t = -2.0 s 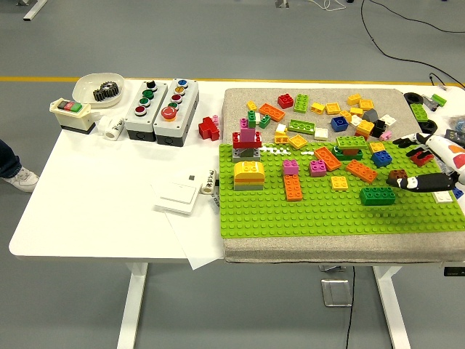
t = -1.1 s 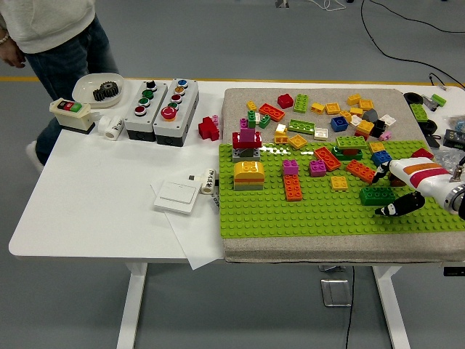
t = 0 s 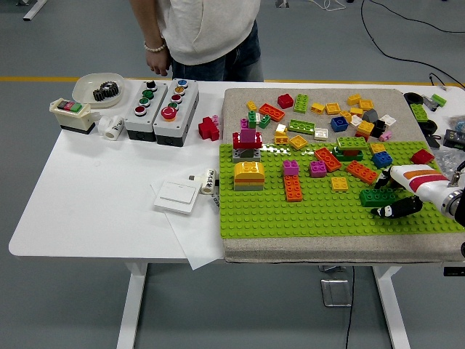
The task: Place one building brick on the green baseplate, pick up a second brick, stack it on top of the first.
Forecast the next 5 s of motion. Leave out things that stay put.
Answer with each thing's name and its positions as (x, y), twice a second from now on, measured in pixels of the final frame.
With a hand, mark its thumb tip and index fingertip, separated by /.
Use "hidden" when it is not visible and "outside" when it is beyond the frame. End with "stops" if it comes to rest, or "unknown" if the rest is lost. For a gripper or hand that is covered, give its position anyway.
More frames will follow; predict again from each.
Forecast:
dark green 2x4 brick: (378, 197) (380, 196) (381, 196) (379, 196) (376, 197) (364, 207) (351, 216) (344, 217) (342, 219) (346, 218) (347, 218)
robot hand: (371, 212)/(375, 188) (371, 209)/(378, 188) (373, 204)/(379, 187) (371, 200)/(378, 187) (369, 196)/(377, 186) (359, 206)/(366, 196) (349, 214)/(355, 207) (342, 217)/(349, 207) (340, 215)/(347, 207) (344, 214)/(350, 205) (348, 212)/(354, 200)
human hand on the left: (169, 68)/(165, 76) (206, 64)/(203, 68) (209, 68)/(207, 74) (264, 122)/(248, 142) (264, 122)/(248, 142) (263, 117)/(248, 141) stops
human hand on the right: outside outside (344, 53)/(337, 60) (380, 117)/(398, 140) (384, 115)/(398, 143) (389, 118)/(405, 141) (390, 120)/(408, 140) stops

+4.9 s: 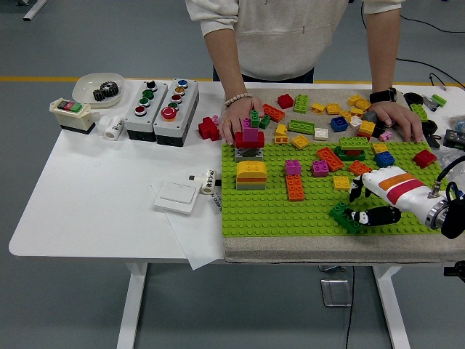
robot hand: (344, 212)/(350, 201) (361, 216)/(369, 193) (360, 233)/(366, 205) (358, 242)/(365, 212) (360, 246)/(367, 215) (358, 250)/(364, 219) (352, 254)/(356, 221) (351, 250)/(355, 217) (347, 249)/(350, 211) (339, 267)/(339, 230) (329, 280)/(329, 245)

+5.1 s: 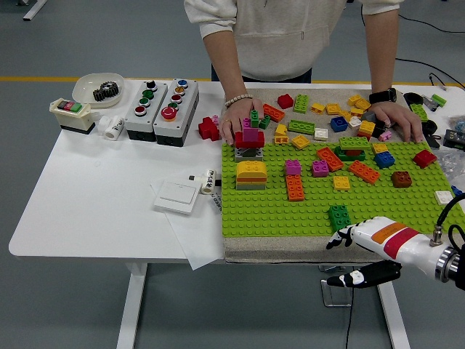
robot hand: (327, 281)/(327, 247) (325, 276)/(325, 245) (324, 273)/(325, 243) (323, 268)/(325, 237) (321, 265)/(322, 233) (319, 264)/(320, 232) (323, 250)/(326, 215) (332, 244)/(336, 210) (333, 247)/(337, 212) stops

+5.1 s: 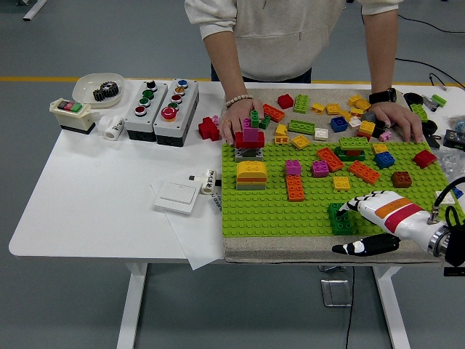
robot hand: (332, 249)/(336, 214) (332, 251)/(336, 216) (331, 252)/(335, 217) (330, 247)/(335, 212) (336, 228)/(343, 193) (369, 184)/(383, 148) (396, 189)/(406, 153) (395, 186)/(404, 156) (393, 188)/(401, 163) (397, 192)/(405, 168) (398, 192)/(407, 172)

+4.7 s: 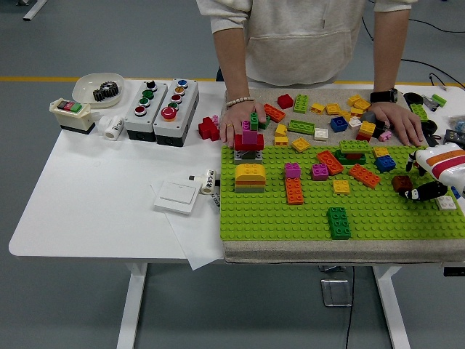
robot hand: (399, 193)/(407, 170) (398, 192)/(407, 173) (397, 191)/(406, 175) (397, 190)/(405, 175) (397, 190)/(405, 175) (397, 191)/(404, 176) (397, 189)/(404, 173) (397, 186)/(406, 171) (401, 182)/(412, 170) (413, 177)/(425, 167) (415, 180)/(427, 167)
human hand on the left: (264, 121)/(246, 145) (264, 121)/(246, 145) (263, 122)/(246, 145) (270, 108)/(260, 130) (344, 115)/(344, 137) (387, 144)/(388, 166) (386, 155)/(385, 176) (391, 167)/(391, 184) (400, 182)/(400, 199) (407, 187)/(405, 206) (396, 150)/(393, 161)

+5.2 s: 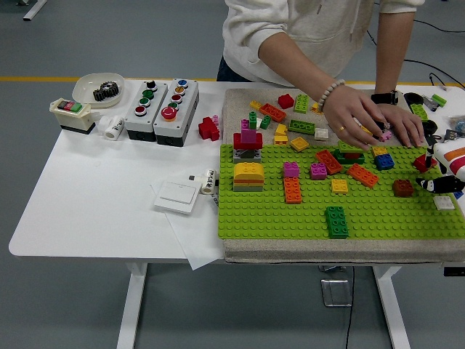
robot hand: (416, 180)/(428, 167) (409, 186)/(417, 171) (402, 189)/(408, 169) (400, 198)/(405, 175) (400, 197)/(406, 175) (397, 195)/(408, 180) (398, 194)/(414, 186) (400, 195)/(417, 186) (404, 202)/(421, 182) (399, 195)/(414, 170) (394, 198)/(403, 167)
human hand on the left: (385, 122)/(382, 135) (224, 70)/(221, 76) (203, 88)/(188, 81) (199, 92)/(182, 82) stops

